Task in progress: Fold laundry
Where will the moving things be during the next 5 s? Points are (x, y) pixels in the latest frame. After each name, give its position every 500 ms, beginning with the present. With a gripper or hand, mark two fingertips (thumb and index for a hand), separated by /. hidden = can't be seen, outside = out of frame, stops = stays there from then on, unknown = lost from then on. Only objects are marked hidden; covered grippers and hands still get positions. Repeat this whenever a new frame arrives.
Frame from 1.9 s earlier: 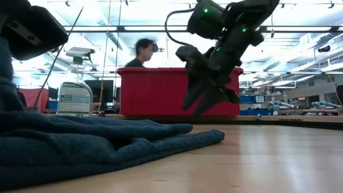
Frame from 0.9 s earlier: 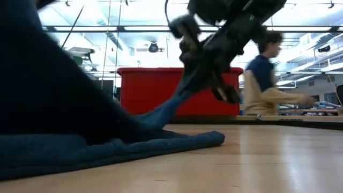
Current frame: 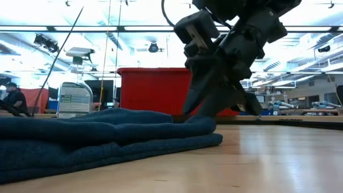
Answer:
blue denim garment: (88, 144) (88, 144) (82, 131) (78, 123) (79, 123) (80, 123) (83, 122) (105, 120) (158, 82) (190, 71) (190, 95)
robot's left gripper: outside outside outside (94, 50)/(91, 30) (136, 88)/(143, 79) (137, 125)/(144, 113) (145, 132)/(147, 125) (159, 126)/(159, 126) (176, 56)/(176, 56) (173, 2)/(173, 2) (129, 71)/(129, 70)
robot's right gripper: (184, 113)/(194, 123) (142, 94)/(151, 104) (150, 130)/(158, 136) (186, 83)/(194, 89) (214, 96)/(232, 109) (214, 100)/(243, 123) (191, 125)/(215, 143) (199, 133)/(200, 134) (212, 68)/(213, 69) (210, 22)/(210, 22) (220, 73)/(221, 74)

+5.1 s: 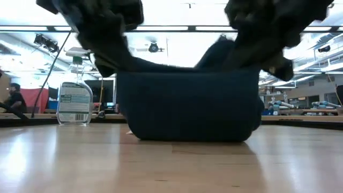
blue denim garment: (190, 99) (195, 115) (191, 113) (194, 117) (195, 118) (184, 118) (125, 118) (72, 118) (62, 118) (58, 118) (43, 118)
robot's left gripper: (138, 73)/(138, 72) (156, 103)/(156, 102) (153, 96)/(157, 91) (156, 78)/(160, 66) (189, 83)/(192, 76) (170, 132)/(174, 129) (117, 121)/(121, 121) (53, 113)/(55, 114) (70, 73)/(71, 70) (86, 99)/(83, 94) (16, 134)/(7, 127)
robot's right gripper: (218, 83)/(219, 84) (214, 107)/(216, 109) (197, 80)/(209, 91) (228, 94)/(242, 99) (225, 79)/(239, 88) (226, 79)/(240, 88) (232, 79)/(243, 87) (231, 75)/(242, 84) (218, 71)/(229, 81) (203, 60)/(213, 71) (205, 60)/(212, 68)

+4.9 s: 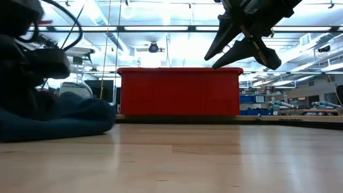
blue denim garment: (46, 118) (32, 118) (19, 117) (11, 114) (3, 112) stops
human hand: outside outside outside outside outside outside outside outside (263, 3)/(254, 16) (260, 15)/(250, 30) (279, 24)/(289, 39)
robot's left gripper: (33, 137)/(26, 133) outside outside (3, 71)/outside (69, 13)/(57, 1) (124, 27)/(122, 19) (146, 40)/(147, 34) (151, 37)/(154, 32) (142, 49)/(145, 45) (135, 54)/(138, 50) (134, 55)/(137, 51)
robot's right gripper: (205, 61)/(213, 69) (203, 57)/(208, 64) (198, 58)/(203, 63) (199, 58)/(200, 58) (189, 49)/(190, 50) (174, 41)/(176, 44) (189, 41)/(196, 47) (185, 66)/(191, 71) (175, 78)/(180, 82) (174, 84)/(178, 87) (182, 94)/(186, 96)

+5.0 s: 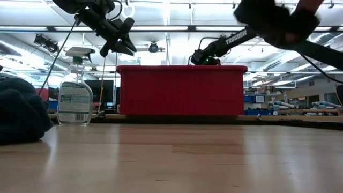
yellow garment: hidden hidden hidden hidden hidden (193, 46) (185, 62) (180, 68) stops
dark grey garment: hidden hidden hidden hidden hidden (208, 49) (204, 65) (202, 73) stops
human hand: (279, 24)/(289, 39) outside (284, 0)/(279, 4) (303, 0)/(305, 3) outside outside outside outside outside outside outside
robot's left gripper: (134, 55)/(137, 51) (138, 67)/(141, 64) (136, 65)/(139, 62) (134, 65)/(137, 62) (136, 61)/(138, 57) (142, 51)/(143, 47) (142, 48)/(143, 44) (141, 51)/(143, 47) (140, 53)/(142, 48) (139, 55)/(141, 52) (141, 54)/(141, 51)
robot's right gripper: (182, 94)/(186, 96) (175, 72)/(178, 75) (166, 81)/(170, 83) (173, 88)/(173, 88) (180, 38)/(181, 39) (201, 10)/(201, 10) (190, 33)/(197, 36) (193, 59)/(201, 62) (188, 55)/(194, 58) (193, 52)/(196, 56) (201, 60)/(203, 61)

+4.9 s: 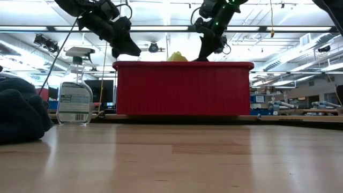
yellow garment: (179, 69) (179, 69) (200, 62) (221, 56) (208, 74) (188, 78) hidden hidden hidden hidden hidden
dark grey garment: (202, 74) (203, 76) (221, 56) (238, 36) (213, 47) (193, 46) (189, 65) (189, 69) (189, 69) (187, 65) (194, 60)
teal garment: hidden hidden hidden (241, 36) (219, 60) (203, 50) hidden hidden hidden hidden hidden
robot's left gripper: (140, 55)/(141, 52) (141, 54)/(142, 50) (144, 47)/(145, 44) (150, 36)/(151, 32) (162, 27)/(162, 23) (166, 29)/(167, 25) (173, 56)/(175, 53) (168, 49)/(170, 46) (167, 37)/(169, 34) (161, 45)/(163, 42) (156, 51)/(158, 48)
robot's right gripper: (199, 58)/(202, 59) (200, 62)/(201, 63) (214, 3)/(214, 3) outside outside outside outside (196, 29)/(198, 32) (187, 52)/(190, 56) (185, 58)/(185, 58) outside

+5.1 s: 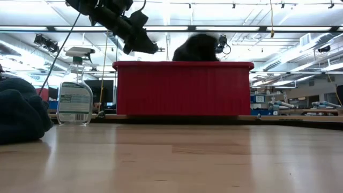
dark grey garment: (197, 59) (196, 66) (196, 67) (196, 64) (202, 53) (212, 37) (223, 26) (241, 16) (256, 75) (220, 134) (214, 144)
robot's left gripper: (155, 53)/(157, 50) (155, 52)/(157, 50) (154, 54)/(156, 51) (154, 54)/(156, 52) (153, 56)/(154, 54) (150, 60)/(151, 58) (152, 37)/(153, 32) outside outside (143, 8)/outside (124, 30)/(124, 23)
robot's right gripper: outside (202, 4)/(204, 6) (190, 50)/(192, 50) (193, 65)/(195, 60) (199, 32)/(199, 32) outside outside outside outside (206, 43)/(210, 45) (209, 62)/(218, 66)

